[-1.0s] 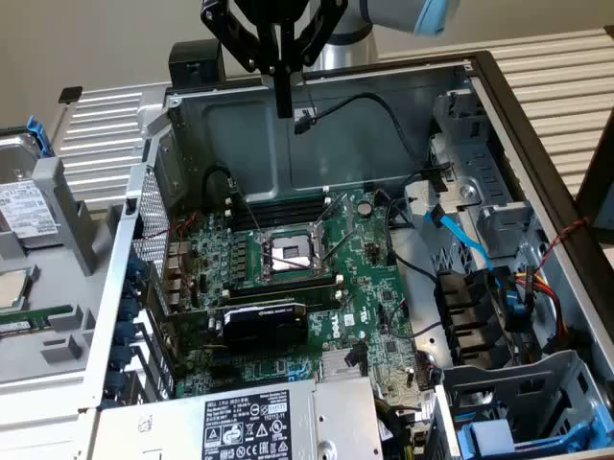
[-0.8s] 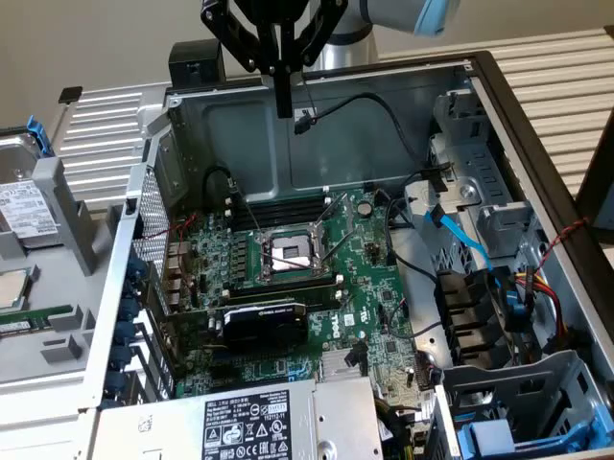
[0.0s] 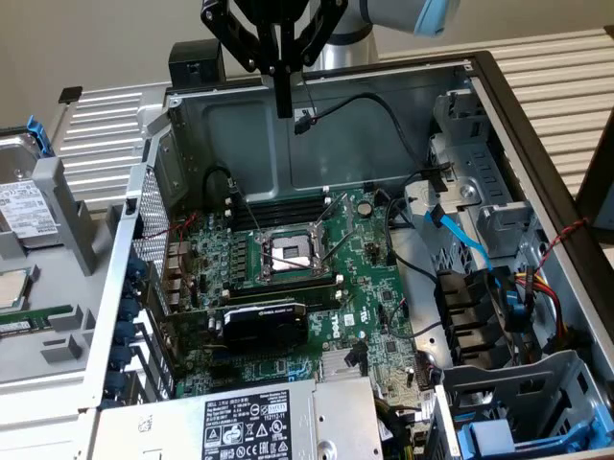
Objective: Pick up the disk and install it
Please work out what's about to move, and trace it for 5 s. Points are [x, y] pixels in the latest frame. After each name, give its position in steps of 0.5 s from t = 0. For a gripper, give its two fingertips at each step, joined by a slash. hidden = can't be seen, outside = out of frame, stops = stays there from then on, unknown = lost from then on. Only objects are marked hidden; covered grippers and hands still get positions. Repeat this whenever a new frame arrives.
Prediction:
black two-finger gripper: [281, 117]/[289, 117] [264, 119]/[272, 119] [248, 121]/[256, 121] [231, 123]/[239, 123] [214, 126]/[223, 125] [194, 128]/[202, 127] [171, 130]/[180, 129] [148, 132]/[157, 131] [126, 135]/[134, 134] [110, 134]/[118, 133] [104, 130]/[112, 129]

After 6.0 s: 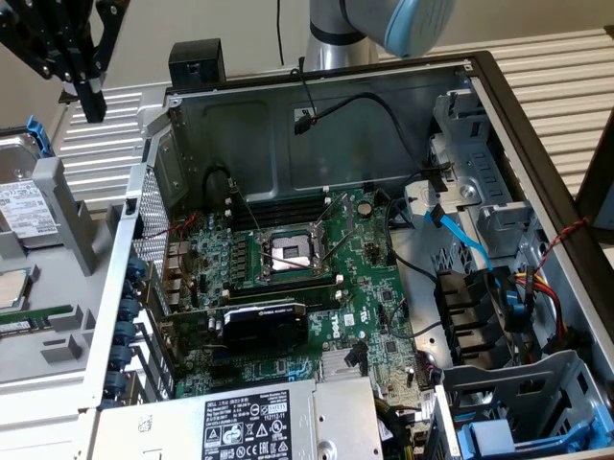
black two-finger gripper: [91, 122]/[100, 121] [76, 117]/[85, 116] [62, 112]/[70, 111] [47, 106]/[56, 106] [33, 102]/[41, 101] [18, 98]/[26, 96] [3, 94]/[10, 92] outside outside outside outside

